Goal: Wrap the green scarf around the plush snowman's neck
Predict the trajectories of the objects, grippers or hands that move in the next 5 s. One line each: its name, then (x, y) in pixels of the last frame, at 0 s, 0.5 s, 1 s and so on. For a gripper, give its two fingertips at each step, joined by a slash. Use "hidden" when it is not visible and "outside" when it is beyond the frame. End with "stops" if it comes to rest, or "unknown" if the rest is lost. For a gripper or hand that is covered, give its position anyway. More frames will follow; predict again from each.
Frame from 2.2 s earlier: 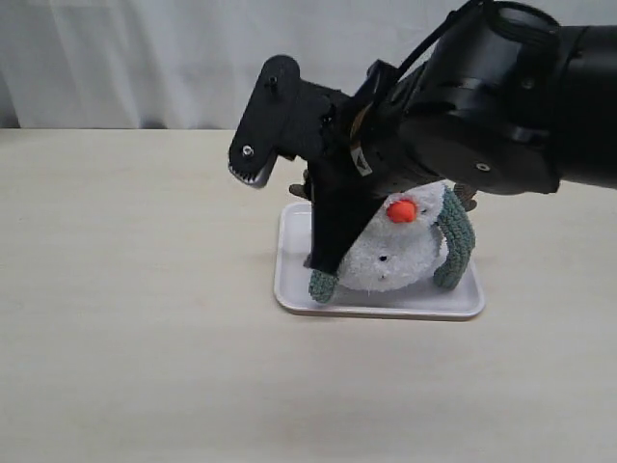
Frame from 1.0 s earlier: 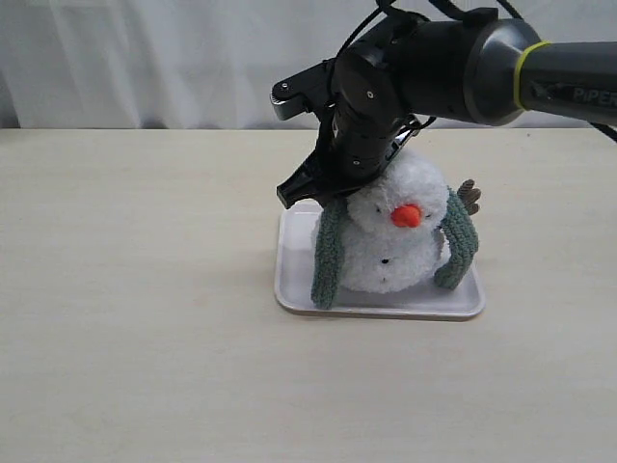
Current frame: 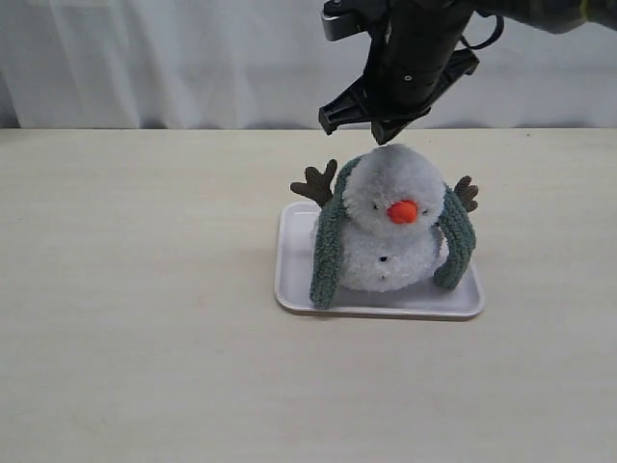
green scarf: (390, 234) (392, 235) (398, 238) (395, 236) (395, 236) (395, 236) (393, 238) (389, 241) (385, 244) (381, 248) (379, 253)
robot's right gripper: (377, 140)/(380, 138) (345, 174)/(348, 173) (342, 193)/(345, 191) (345, 127)/(365, 118) (441, 129)/(473, 115) (477, 249)/(510, 235) (438, 266)/(480, 246) (443, 254)/(447, 252) (428, 268)/(432, 266) (403, 304)/(407, 303) (387, 281)/(432, 266)

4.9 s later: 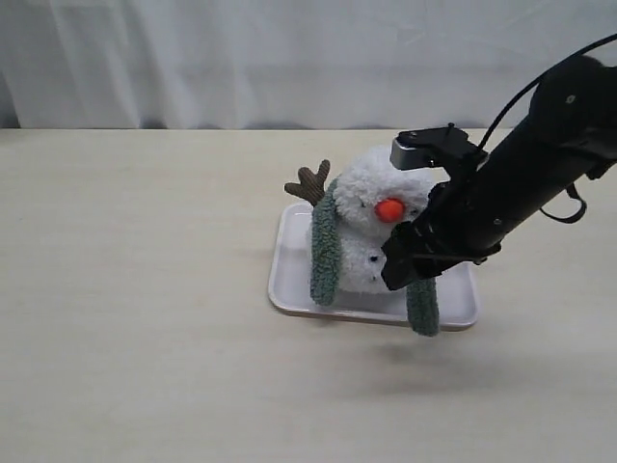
robot's right gripper: (384, 284)/(427, 270) (402, 315)/(447, 301) (437, 233)/(441, 231) (439, 215)/(442, 214) (437, 218)/(441, 217) (433, 191)/(436, 189) (429, 206)/(432, 205) (431, 207)/(435, 206) (373, 229)/(418, 216) (301, 299)/(352, 280) (300, 290)/(332, 281)

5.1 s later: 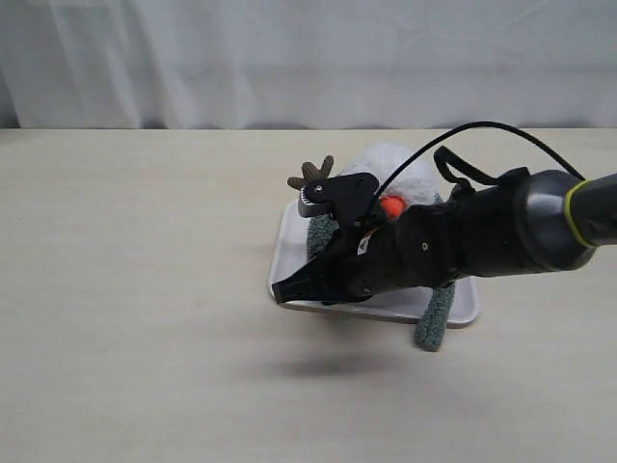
green scarf: (382, 260) (386, 260) (389, 261) (392, 262) (395, 263) (395, 263) (395, 263) (392, 263) (388, 262) (383, 260) (381, 259)
robot's right gripper: (307, 285)/(324, 280) (328, 292)/(332, 290) (372, 324)/(375, 321) (378, 322)/(390, 312) (389, 325)/(417, 304) (446, 277)/(486, 257) (428, 300)/(484, 286) (429, 302)/(434, 301) (397, 287)/(400, 286) (385, 284)/(388, 284) (375, 308)/(393, 304)

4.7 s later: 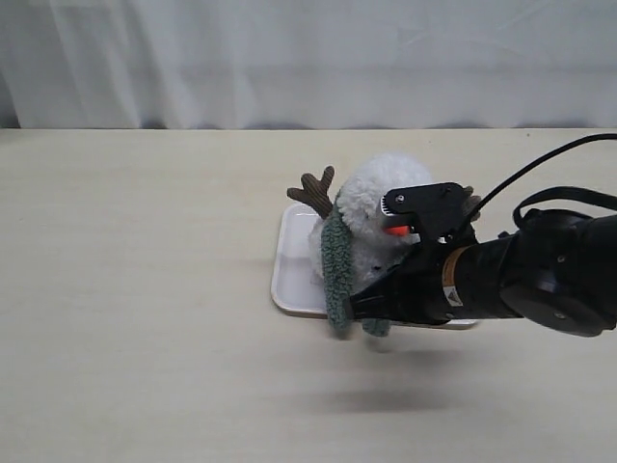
robot's right gripper: (382, 294)/(386, 294) (366, 310)/(400, 304) (378, 308)/(416, 302) (375, 280)/(416, 267) (437, 221)/(485, 206) (604, 200)/outside outside outside stops

